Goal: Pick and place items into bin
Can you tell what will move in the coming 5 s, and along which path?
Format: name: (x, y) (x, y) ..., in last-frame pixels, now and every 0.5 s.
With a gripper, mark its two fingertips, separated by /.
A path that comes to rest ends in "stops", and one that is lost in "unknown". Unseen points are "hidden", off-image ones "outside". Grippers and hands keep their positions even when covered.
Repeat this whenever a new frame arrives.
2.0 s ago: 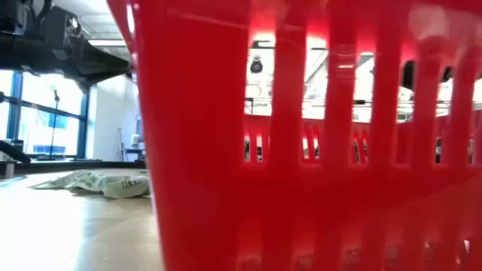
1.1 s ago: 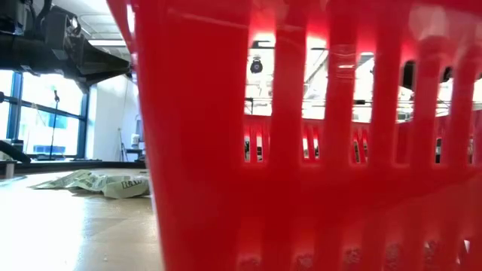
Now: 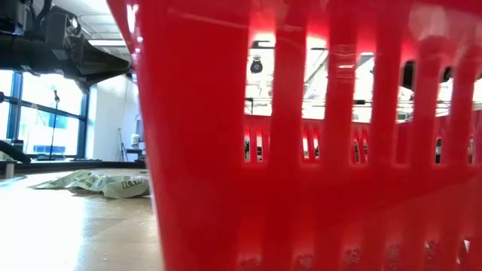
robot's left gripper: (130, 71)/(129, 66) (130, 71)/(129, 66) (130, 70)/(129, 65) (130, 66)/(130, 55) (130, 65)/(129, 53) (130, 65)/(129, 53) (130, 71)/(130, 59) (128, 70)/(128, 59) (125, 66)/(125, 56) (125, 73)/(126, 62) (124, 85)/(127, 75)
robot's right gripper: (376, 71)/(373, 84) (376, 71)/(373, 84) (376, 71)/(373, 84) (376, 71)/(373, 84) (375, 79)/(374, 78) (379, 69)/(373, 77) (380, 34)/(373, 68) (394, 6)/(384, 40) (348, 57)/(360, 78) (355, 144)/(357, 144) (353, 184)/(347, 178)

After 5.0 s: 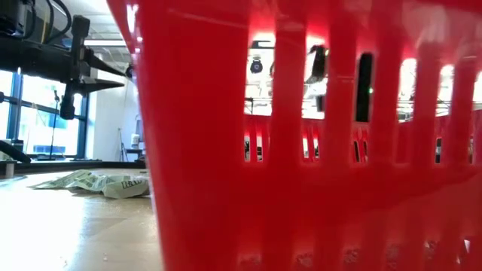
red plastic basket: (310, 134) (310, 134) (310, 134) (310, 134) (310, 134) (310, 134) (310, 134) (363, 158) (377, 164) stops
robot's left gripper: (124, 85)/(127, 75) (125, 85)/(127, 75) (125, 85)/(127, 75) (125, 85)/(127, 75) (125, 84)/(127, 75) (129, 89)/(131, 80) (128, 116)/(130, 108) (127, 113)/(130, 102) (151, 103)/(157, 92) (177, 102)/(180, 94) (176, 104)/(179, 98)
robot's right gripper: (352, 181)/(346, 175) (349, 194)/(342, 186) (343, 197)/(342, 195) (334, 173)/(335, 173) (319, 120)/(319, 121) (326, 91)/(326, 92) (370, 104)/(374, 120) (369, 155)/(384, 152) (385, 145)/(381, 143) (398, 147)/(394, 160) (480, 67)/(453, 117)

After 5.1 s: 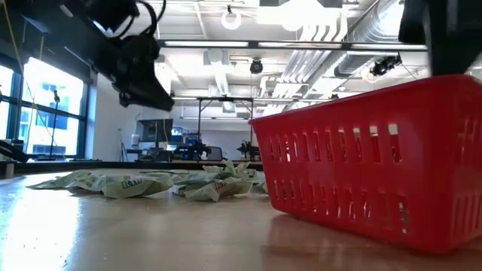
pale green packet: (157, 177) (157, 177) (157, 177) (161, 170) (185, 136) (226, 77) (274, 43) (328, 47) (348, 134) (373, 205) (413, 215)
robot's left gripper: (171, 112)/(174, 106) (164, 129)/(163, 124) (159, 162)/(155, 164) (160, 177)/(157, 178) (192, 132)/(192, 131) (240, 62)/(240, 62) (266, 57)/(266, 56) (332, 42)/(332, 42) (351, 93)/(361, 72) (273, 92)/(278, 73) (173, 100)/(174, 88)
robot's right gripper: (448, 76)/(430, 111) (396, 111)/(391, 104) (388, 120)/(391, 114) (383, 123)/(386, 116) (404, 102)/(406, 98) (415, 119)/(417, 120) (411, 120)/(412, 121) (405, 109)/(406, 111) (421, 111)/(422, 116) (371, 143)/(374, 148) (373, 154)/(374, 156)

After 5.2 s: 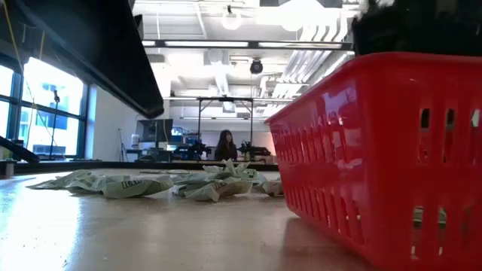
robot's left gripper: (161, 111)/(161, 102) (170, 87)/(175, 80) (185, 121)/(194, 112) (185, 102)/(189, 86) (152, 105)/(148, 92) (157, 106)/(156, 93) (157, 104)/(160, 86) (159, 99)/(161, 79) (156, 101)/(154, 84) (116, 121)/(105, 109) (158, 114)/(159, 110)
robot's right gripper: (410, 151)/(411, 153) (465, 140)/(437, 139) (411, 183)/(385, 173) (396, 181)/(367, 174) (421, 202)/(387, 193) (411, 212)/(389, 205) (430, 203)/(417, 199) (436, 188)/(435, 188) (415, 78)/(410, 87) (367, 66)/(364, 86) (372, 89)/(378, 90)

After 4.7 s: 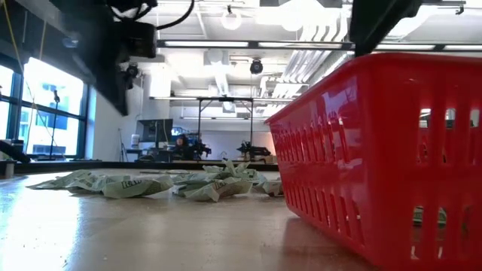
pale green packet: (154, 173) (154, 173) (154, 173) (155, 172) (164, 155) (205, 80) (247, 26) hidden hidden (449, 220) (449, 220)
robot's left gripper: (131, 115)/(127, 103) (156, 130)/(153, 128) (160, 166)/(154, 169) (155, 174)/(153, 175) (164, 161)/(164, 160) (212, 81)/(211, 78) (291, 19)/(292, 15) outside (422, 102)/(451, 71) (265, 77)/(271, 66) (179, 144)/(183, 145)
robot's right gripper: (355, 67)/(359, 78) (371, 100)/(373, 98) (385, 103)/(386, 96) (389, 111)/(394, 105) (382, 115)/(386, 110) (410, 107)/(420, 108) outside outside outside outside (455, 106)/(460, 108)

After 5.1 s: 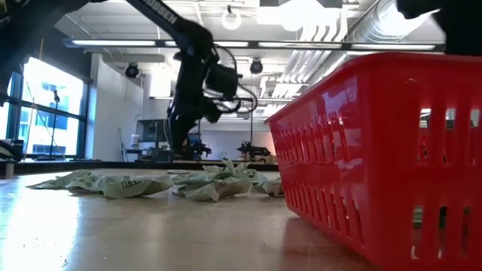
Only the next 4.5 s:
pale green packet: (178, 173) (178, 173) (181, 167) (246, 90) hidden (441, 230) stops
robot's left gripper: (173, 152)/(175, 154) (179, 166)/(181, 169) (174, 174)/(174, 174) (241, 94)/(242, 93) (373, 49)/(381, 32) (325, 68)/outside (206, 106)/(202, 91) (170, 138)/(164, 127) (164, 145)/(159, 135) (165, 145)/(161, 135)
robot's right gripper: (440, 109)/(448, 110) (401, 114)/(413, 117) (402, 115)/(413, 117) outside outside (475, 101)/(466, 102) (362, 136)/(362, 134) (336, 166)/(337, 162) (343, 188)/(343, 184) (347, 191)/(347, 191)

